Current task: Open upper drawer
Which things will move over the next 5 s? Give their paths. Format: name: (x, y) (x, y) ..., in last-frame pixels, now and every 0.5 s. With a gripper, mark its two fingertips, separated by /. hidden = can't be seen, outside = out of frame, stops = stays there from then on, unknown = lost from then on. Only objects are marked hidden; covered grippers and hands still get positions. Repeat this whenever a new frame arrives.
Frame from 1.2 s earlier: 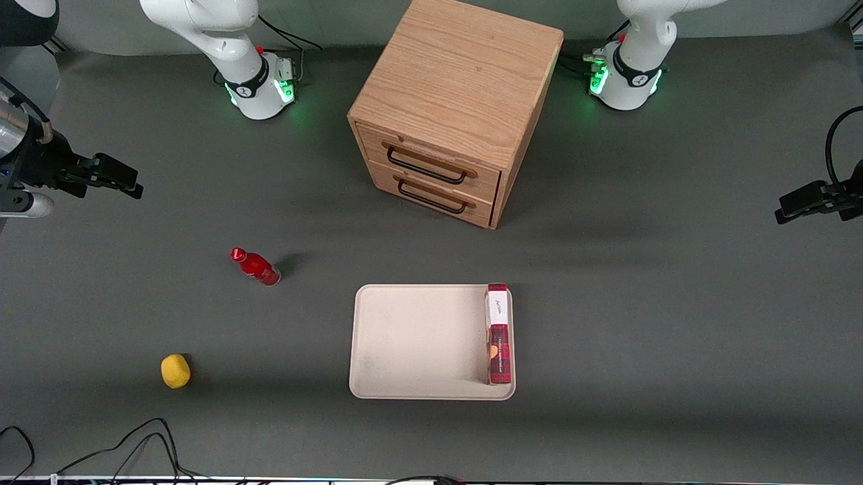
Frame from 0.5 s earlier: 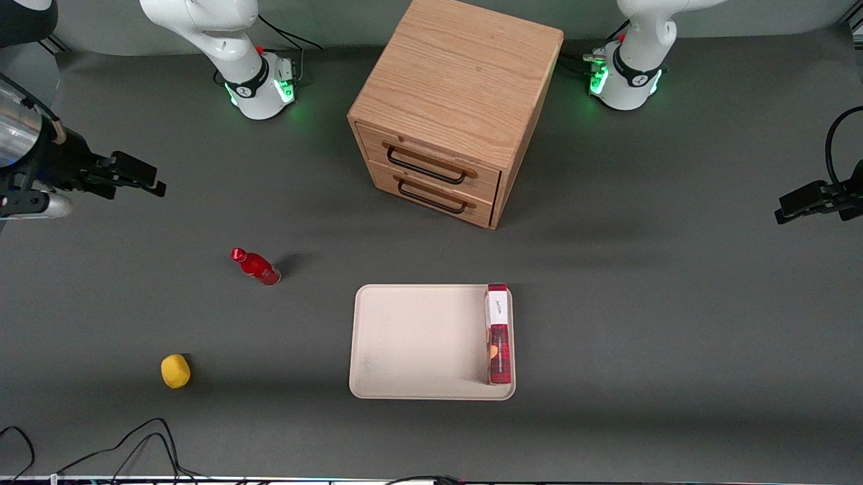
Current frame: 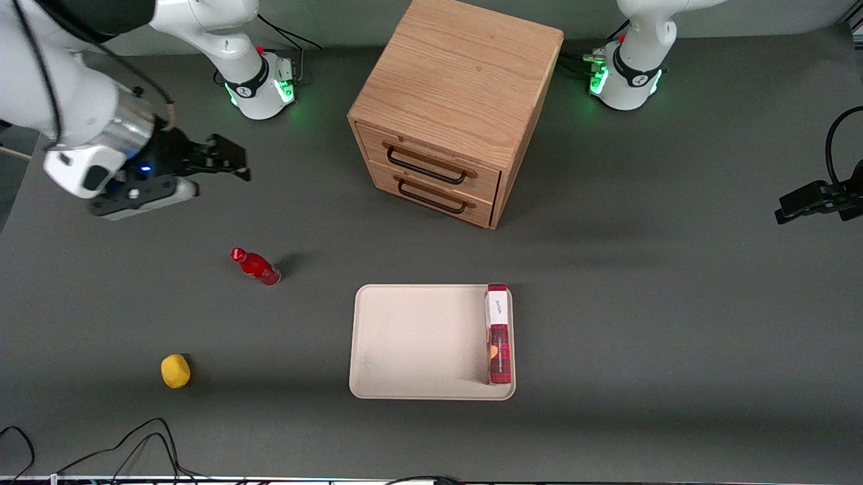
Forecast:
wooden upper drawer with black handle: (453, 102) (453, 102) (453, 102) (453, 102) (453, 102) (453, 102) (453, 102) (447, 116) (440, 132) (432, 151) (425, 165)
gripper: (201, 191)/(248, 176) (307, 175)/(352, 148) (382, 154)/(417, 115) (387, 172)/(415, 133) (399, 203)/(420, 165) (401, 203)/(420, 165) (406, 206)/(424, 169) (402, 221)/(418, 183) (389, 240)/(406, 201) (376, 259)/(394, 220) (366, 271)/(385, 232)

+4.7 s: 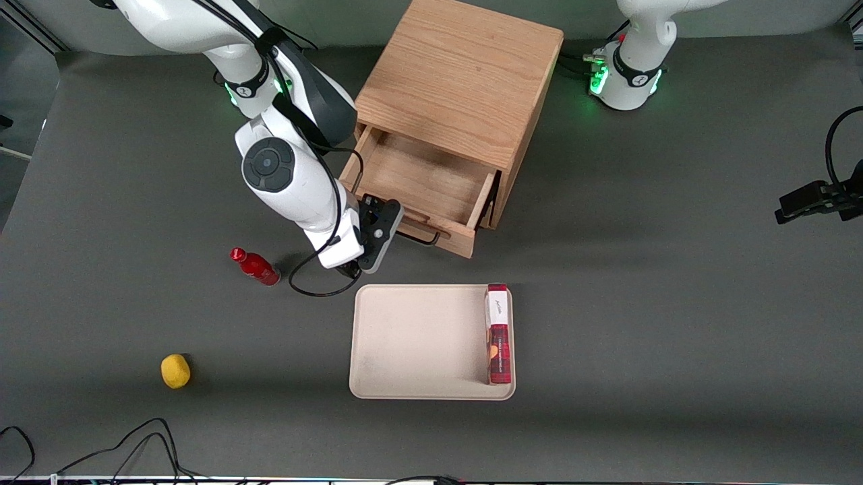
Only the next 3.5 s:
wooden upper drawer with black handle: (427, 160) (423, 171) (418, 183) (414, 193) (409, 203) stops
gripper: (367, 268)/(386, 228) (365, 279)/(385, 239) (359, 292)/(381, 252) (352, 302)/(375, 263) (348, 312)/(372, 272) (342, 316)/(369, 274) (252, 316)/(295, 273) (158, 256)/(209, 230)

